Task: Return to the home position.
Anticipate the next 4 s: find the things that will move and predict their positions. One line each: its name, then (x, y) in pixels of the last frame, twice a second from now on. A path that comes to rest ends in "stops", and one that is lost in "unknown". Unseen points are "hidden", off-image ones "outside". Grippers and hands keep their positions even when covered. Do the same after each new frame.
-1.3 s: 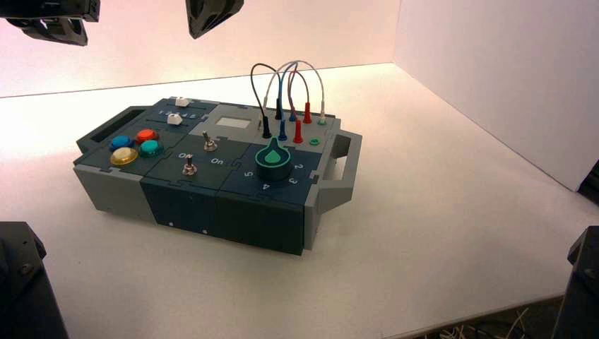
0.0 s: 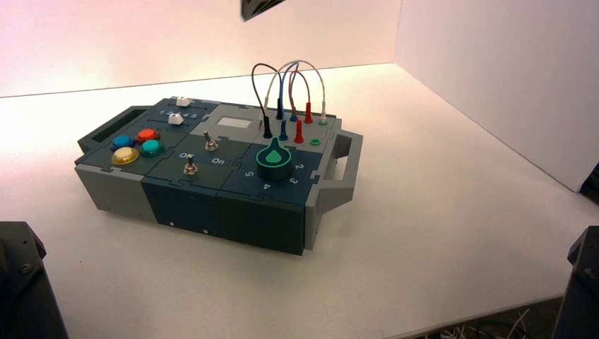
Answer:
robot's right gripper: (254, 1) outside outside outside outside outside outside outside outside

